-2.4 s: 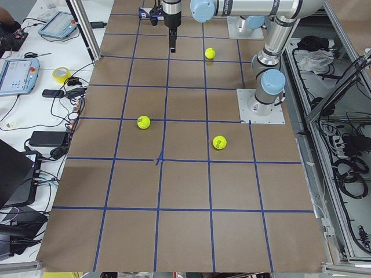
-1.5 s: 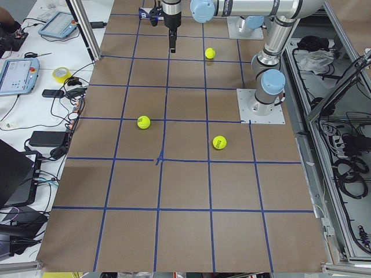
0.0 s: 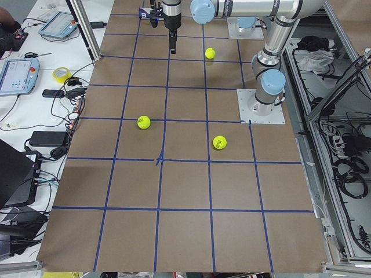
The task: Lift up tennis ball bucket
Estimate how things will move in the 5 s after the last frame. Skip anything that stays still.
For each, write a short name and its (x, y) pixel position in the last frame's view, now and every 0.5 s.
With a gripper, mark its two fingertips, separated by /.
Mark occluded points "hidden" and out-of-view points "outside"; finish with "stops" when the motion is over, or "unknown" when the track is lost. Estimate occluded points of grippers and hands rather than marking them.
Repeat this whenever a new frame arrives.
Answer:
white and blue tennis ball can: (152, 13) (152, 13) (152, 13) (152, 13) (151, 15) (151, 19) (151, 23) (154, 36) (158, 48) (162, 56) (166, 62)
robot's left gripper: (173, 54)/(174, 42) (173, 55)/(174, 43) (173, 55)/(173, 43) (172, 55)/(173, 43) (172, 55)/(173, 43) (172, 55)/(172, 43) (172, 56)/(172, 44) (167, 67)/(166, 54) (165, 77)/(163, 63) (162, 81)/(161, 67) (163, 82)/(161, 68)
robot's right gripper: (153, 9)/(154, 2) (152, 16)/(153, 9) (153, 20)/(153, 13) (153, 20)/(153, 14) (153, 19)/(152, 14) (151, 20)/(150, 15) (156, 31)/(151, 26) (162, 41)/(153, 37) (166, 55)/(155, 53) (173, 65)/(162, 65) (175, 69)/(164, 69)

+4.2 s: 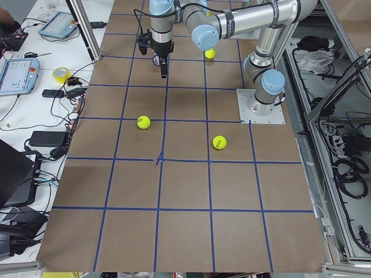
white and blue tennis ball can: (159, 52) (163, 58) (168, 64) (170, 67) stops
robot's left gripper: (163, 79)/(162, 65) (162, 81)/(161, 67) (163, 82)/(161, 68) (163, 82)/(161, 68) (163, 79)/(161, 64) (166, 75)/(163, 59) (168, 75)/(165, 59) (170, 77)/(168, 61) stops
robot's right gripper: (168, 60)/(157, 58) (174, 67)/(163, 67) (176, 70)/(164, 69) (176, 63)/(162, 61) (170, 42)/(157, 37) (168, 20)/(157, 14) (168, 2)/outside outside outside outside outside

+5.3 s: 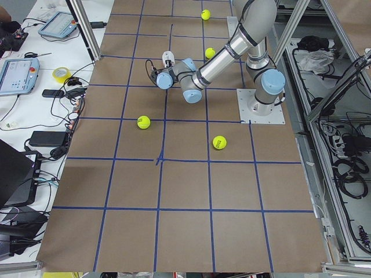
white and blue tennis ball can: (170, 67) (159, 59) (148, 51) (144, 55) (140, 59) (143, 63) stops
robot's left gripper: (172, 75)/(170, 65) (163, 67)/(163, 66) (146, 50)/(146, 50) (140, 47)/(140, 47) (141, 49)/(141, 49) (145, 50)/(145, 50) (144, 49)/(147, 40) (144, 39)/(147, 28) (146, 42)/(148, 31) (160, 50)/(161, 38) (170, 52)/(171, 40)

